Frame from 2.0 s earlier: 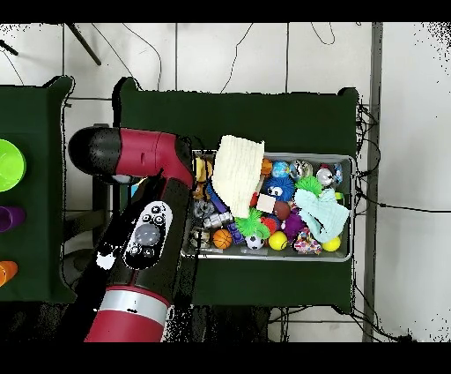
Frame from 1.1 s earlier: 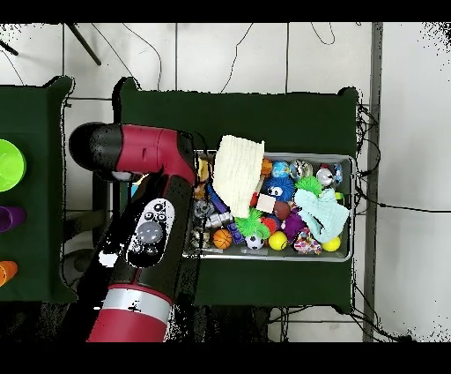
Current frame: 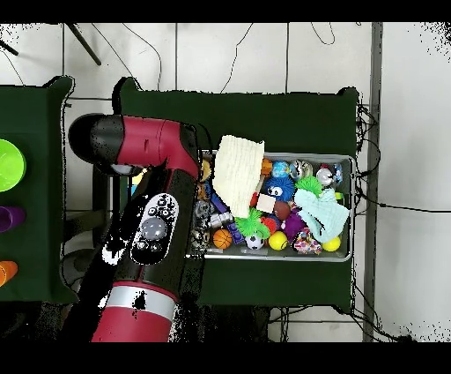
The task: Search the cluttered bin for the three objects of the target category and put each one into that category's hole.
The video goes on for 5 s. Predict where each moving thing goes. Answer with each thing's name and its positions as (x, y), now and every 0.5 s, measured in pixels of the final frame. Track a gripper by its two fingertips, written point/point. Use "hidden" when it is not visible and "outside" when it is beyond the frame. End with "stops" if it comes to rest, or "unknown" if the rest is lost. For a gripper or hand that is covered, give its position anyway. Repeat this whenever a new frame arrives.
gripper: (159, 157)/(159, 157) (152, 155)/(166, 160) (152, 154)/(166, 160) (153, 154)/(166, 159) (153, 152)/(167, 157) (155, 148)/(169, 154) (154, 146)/(168, 152) (154, 147)/(169, 153) (158, 151)/(172, 158) (163, 153)/(177, 159) (164, 154)/(178, 161)

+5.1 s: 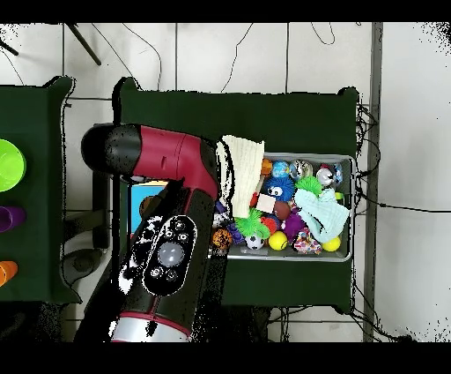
red and white patterned toy: hidden hidden hidden hidden hidden hidden hidden hidden (159, 170) (156, 167) (153, 161)

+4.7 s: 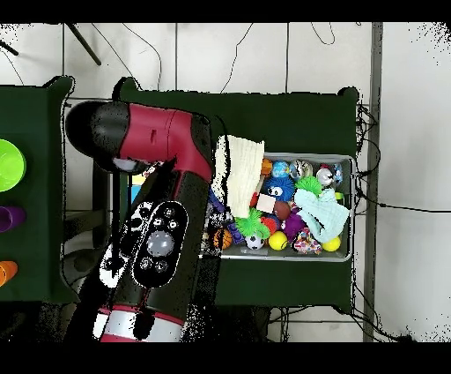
gripper: (158, 154)/(173, 160) (157, 148)/(172, 154) (156, 146)/(171, 153) (163, 149)/(164, 150) (163, 149)/(163, 149) (163, 149)/(163, 149) (163, 150)/(163, 150) (164, 150)/(164, 150) (166, 151)/(166, 151) stops

